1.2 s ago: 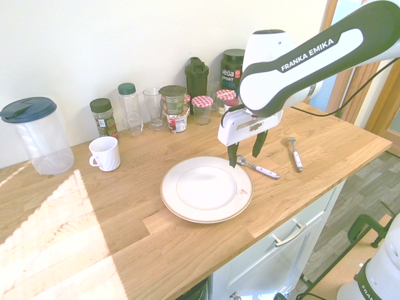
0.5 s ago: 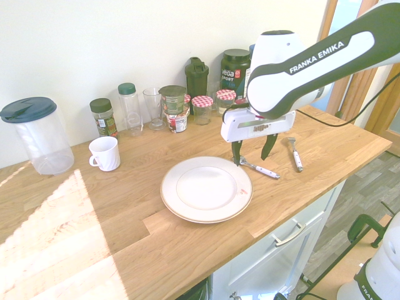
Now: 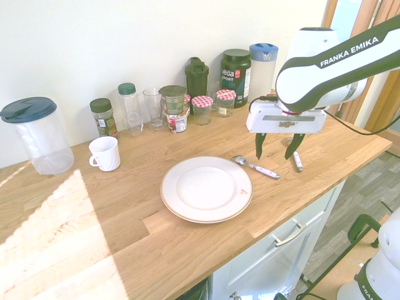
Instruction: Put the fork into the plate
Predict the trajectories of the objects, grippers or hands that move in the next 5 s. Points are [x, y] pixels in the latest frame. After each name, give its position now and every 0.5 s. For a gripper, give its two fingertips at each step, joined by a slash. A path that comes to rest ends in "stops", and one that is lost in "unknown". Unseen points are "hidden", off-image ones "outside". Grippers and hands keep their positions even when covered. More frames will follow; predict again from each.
white-handled fork: [296, 154] [296, 154] [296, 154] [296, 154] [296, 154] [298, 153] [300, 152] [298, 147] [292, 138] [267, 142] [231, 147]
robot gripper: [259, 159]/[286, 159] [272, 161]/[299, 165] [278, 162]/[306, 169] [283, 160]/[308, 168] [286, 158]/[306, 166] [289, 160]/[303, 165] [292, 161]/[301, 164] [292, 158]/[297, 160] [287, 149]/[292, 151] [265, 154]/[272, 154] [231, 159]/[238, 158]

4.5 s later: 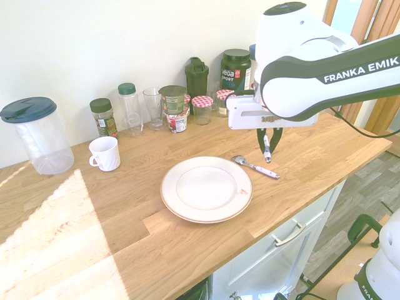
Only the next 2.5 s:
white-handled fork: [266, 142] [228, 147] [217, 162] [208, 178] [205, 186] [204, 189]
robot gripper: [264, 154]/[271, 154] [229, 160]/[236, 158] [218, 174]/[225, 171] [209, 188]/[216, 185] [208, 197]/[214, 193] [208, 200]/[214, 196]

